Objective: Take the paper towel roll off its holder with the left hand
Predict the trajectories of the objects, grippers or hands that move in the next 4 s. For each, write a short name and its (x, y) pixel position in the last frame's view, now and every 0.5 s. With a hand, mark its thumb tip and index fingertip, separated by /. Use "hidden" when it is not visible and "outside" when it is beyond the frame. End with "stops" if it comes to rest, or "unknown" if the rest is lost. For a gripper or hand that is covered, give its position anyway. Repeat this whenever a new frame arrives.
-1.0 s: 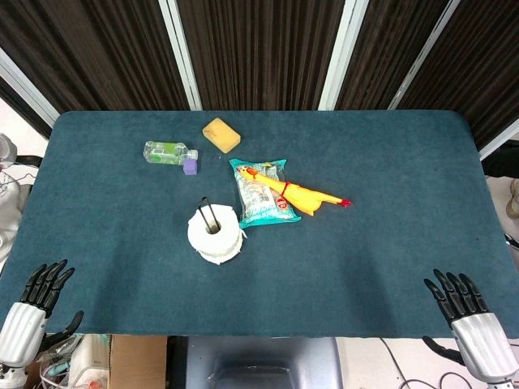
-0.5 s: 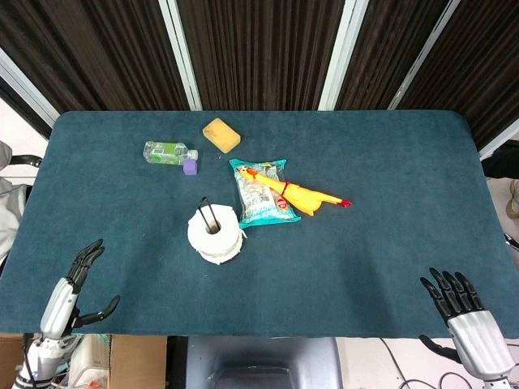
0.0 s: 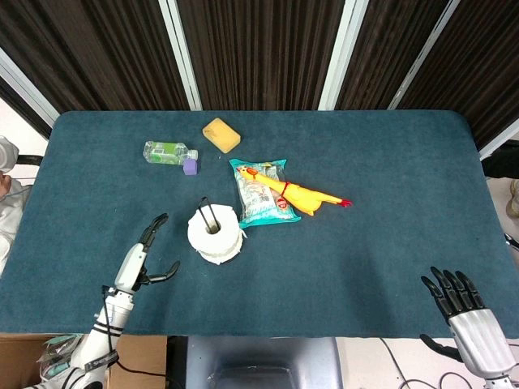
white paper towel roll: (216, 234) (218, 233) (217, 224) (198, 194) (147, 165) (121, 185) (159, 228) (153, 229) (153, 229)
black wire roll holder: (219, 233) (221, 232) (224, 228) (222, 224) stops
left robot hand: (178, 262)/(167, 217) (206, 251)/(195, 209) (215, 242)/(203, 202) (195, 218)/(180, 177) (146, 194)/(123, 150) (124, 209)/(103, 171) (160, 246)/(150, 211) (144, 260)/(132, 220) (98, 314)/(95, 272)
right robot hand: (421, 336)/(422, 277) (427, 335)/(430, 275) (429, 335)/(434, 275) (431, 336)/(437, 277) (432, 339)/(437, 279) (429, 341)/(434, 281) (426, 340)/(429, 281) (425, 341)/(426, 282) (420, 341)/(419, 283)

